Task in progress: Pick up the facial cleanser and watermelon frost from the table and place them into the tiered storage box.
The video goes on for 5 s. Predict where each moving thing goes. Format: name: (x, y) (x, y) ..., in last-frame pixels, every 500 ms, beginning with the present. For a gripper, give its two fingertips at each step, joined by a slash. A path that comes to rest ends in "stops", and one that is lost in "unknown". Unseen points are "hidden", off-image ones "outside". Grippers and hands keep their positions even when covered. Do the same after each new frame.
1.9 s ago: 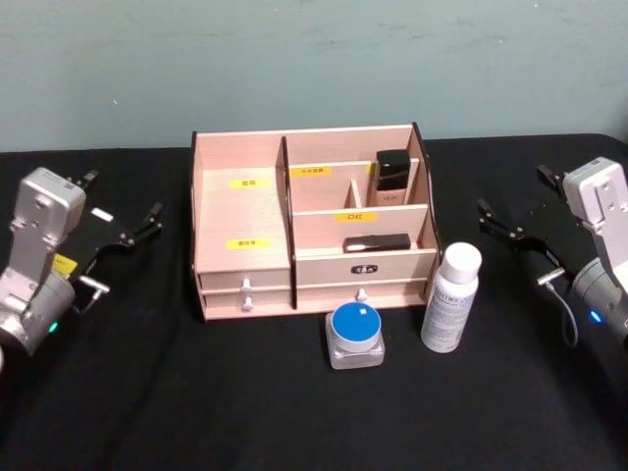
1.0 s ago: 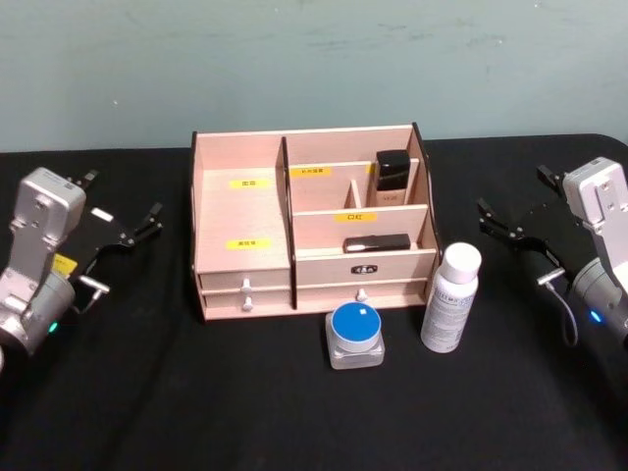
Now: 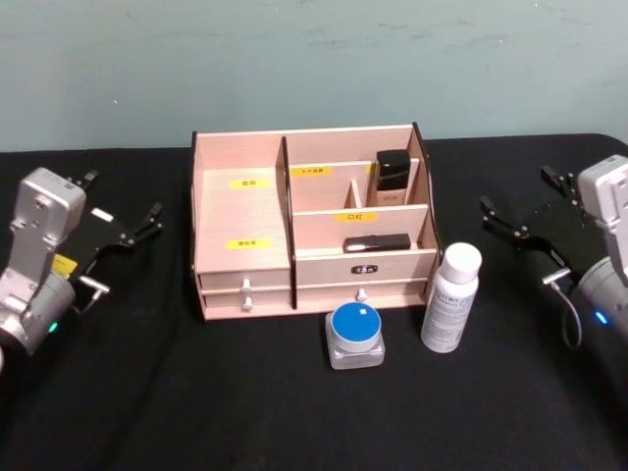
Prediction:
white bottle: (450, 298) (450, 298) (450, 298) (450, 298) (450, 298) (450, 298) (451, 298) (449, 275) (447, 253) (444, 230) (409, 201)
robot's right gripper: (488, 203)/(546, 173) (488, 196)/(551, 158) (446, 257)/(503, 212) (444, 296)/(497, 257) (437, 302)/(487, 266) (423, 297)/(471, 262) (420, 297)/(467, 262) (429, 288)/(458, 267) (430, 282)/(459, 261) (418, 220)/(450, 195) (354, 156)/(384, 130)

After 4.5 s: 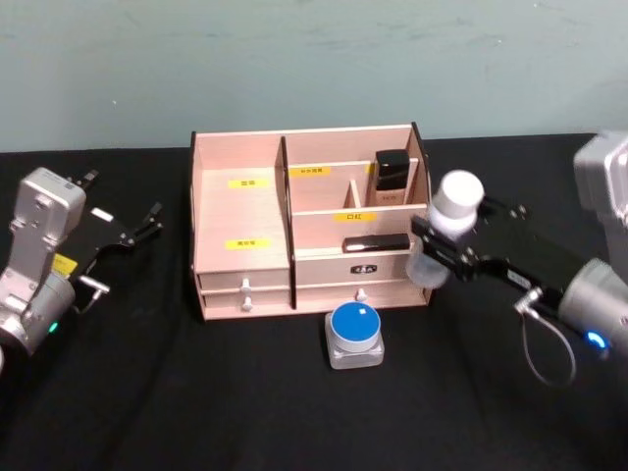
white bottle: (444, 230) (409, 201) (374, 172) (339, 143) (333, 160) (329, 173) (327, 176) (323, 178) stops
robot's right gripper: (418, 220)/(450, 195) (354, 156)/(384, 130) (319, 140)/(347, 117) (316, 135)/(344, 113) (307, 151)/(334, 130) (308, 169)/(334, 148) (305, 170)/(337, 145) (310, 172)/(355, 136) (328, 225)/(375, 181) (337, 326)/(384, 279) (359, 354)/(407, 313)

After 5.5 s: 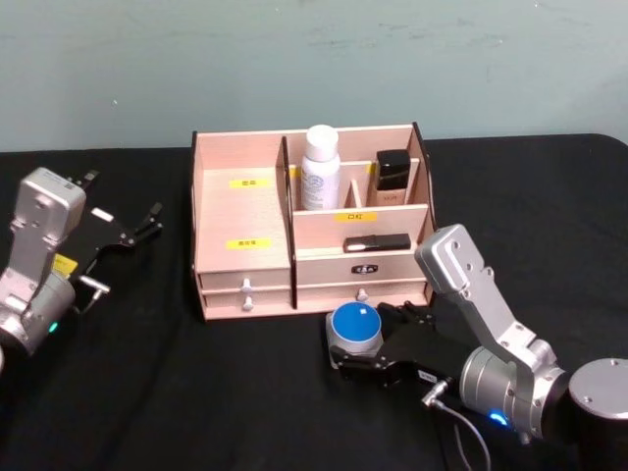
clear jar with blue lid: (354, 337) (354, 337) (354, 337) (350, 338) (345, 338) (303, 287) (262, 241) (248, 211) stops
robot's right gripper: (338, 354)/(383, 312) (331, 350)/(376, 308) (332, 348)/(375, 307) (336, 343)/(369, 312) (332, 340)/(364, 308) (299, 292)/(332, 257) (249, 245)/(282, 210) (236, 213)/(268, 181) (235, 210)/(268, 180) (237, 213)/(269, 183) (231, 217)/(276, 176)

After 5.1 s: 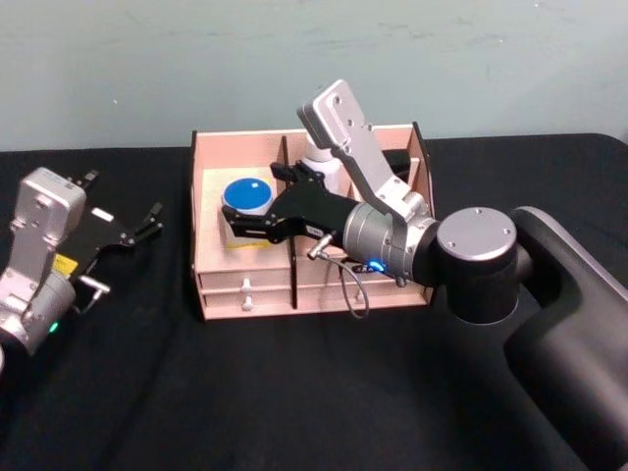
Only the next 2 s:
robot's right gripper: (231, 213)/(276, 171) (285, 147)/(342, 98) (435, 116)/(507, 77) (495, 157)/(563, 131) (492, 161)/(560, 136)

